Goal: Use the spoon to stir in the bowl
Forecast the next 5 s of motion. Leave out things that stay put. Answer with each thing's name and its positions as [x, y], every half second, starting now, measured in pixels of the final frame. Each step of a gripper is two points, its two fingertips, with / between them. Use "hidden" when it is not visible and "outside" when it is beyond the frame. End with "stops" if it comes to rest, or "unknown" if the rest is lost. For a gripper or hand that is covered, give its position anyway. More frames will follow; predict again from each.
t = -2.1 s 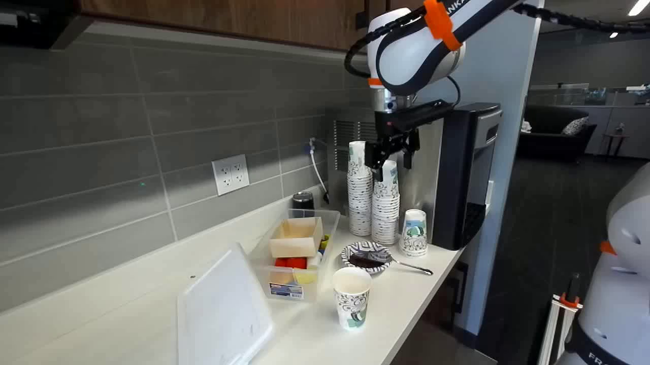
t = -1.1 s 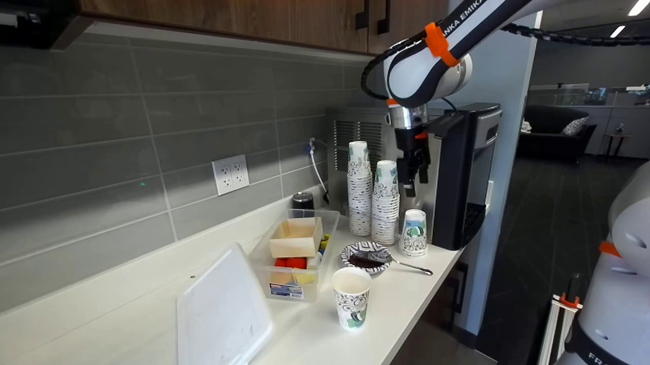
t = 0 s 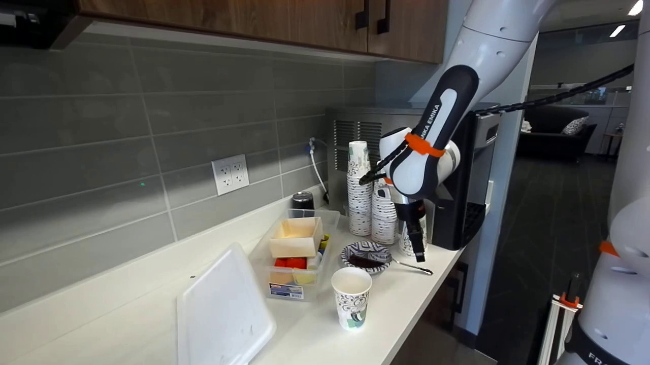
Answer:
metal spoon: [392, 262] [392, 262] [392, 262] [392, 263] [391, 263] [400, 243] [404, 235] [398, 241] [392, 247] [383, 244] [390, 242]
gripper: [417, 242]/[421, 260] [413, 255]/[418, 274] [412, 266]/[416, 279] [414, 273]/[415, 277] [414, 270]/[415, 273] [422, 248]/[422, 251] [429, 234]/[429, 238] [427, 234]/[428, 238] [417, 239]/[417, 242] [406, 238]/[406, 241] [402, 233]/[402, 236]

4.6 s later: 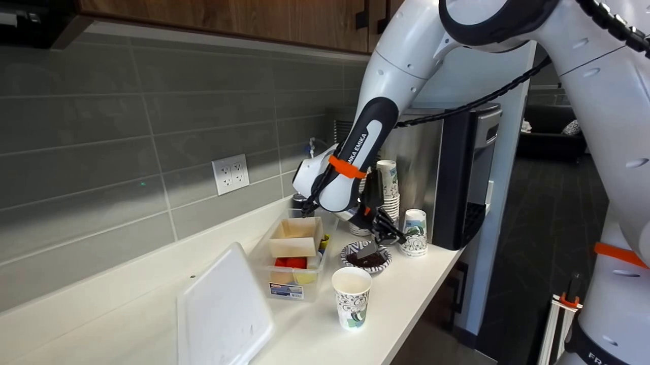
metal spoon: [381, 243] [393, 241] [404, 239] [389, 245] [375, 251] [381, 248] [388, 249] [380, 254] [368, 253] [386, 248] [394, 252]
patterned paper bowl: [366, 258] [364, 258] [363, 258] [357, 260] [352, 262] [352, 263] [353, 263] [353, 265] [351, 267] [352, 267] [357, 269]
gripper: [403, 237]/[404, 240] [405, 232]/[405, 235] [422, 233]/[422, 237] [409, 244]/[410, 247] [393, 248]/[394, 251] [399, 242]/[400, 245] [420, 238]/[420, 241] [406, 248]/[407, 250] [392, 250]/[393, 252] [410, 241]/[411, 243] [421, 241]/[422, 243]

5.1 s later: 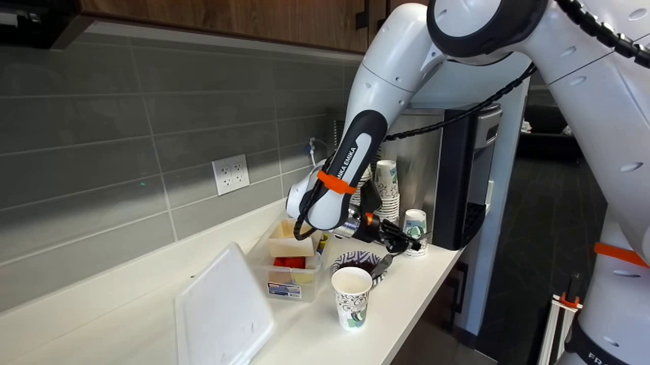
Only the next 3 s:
metal spoon: [395, 253] [389, 251] [384, 248] [392, 249] [395, 252] [389, 258] [383, 265]
gripper: [417, 243]/[419, 246] [400, 250]/[401, 253] [407, 242]/[408, 245] [422, 236]/[423, 239] [412, 244]/[413, 247] [393, 251]/[393, 254] [390, 251]/[392, 259]

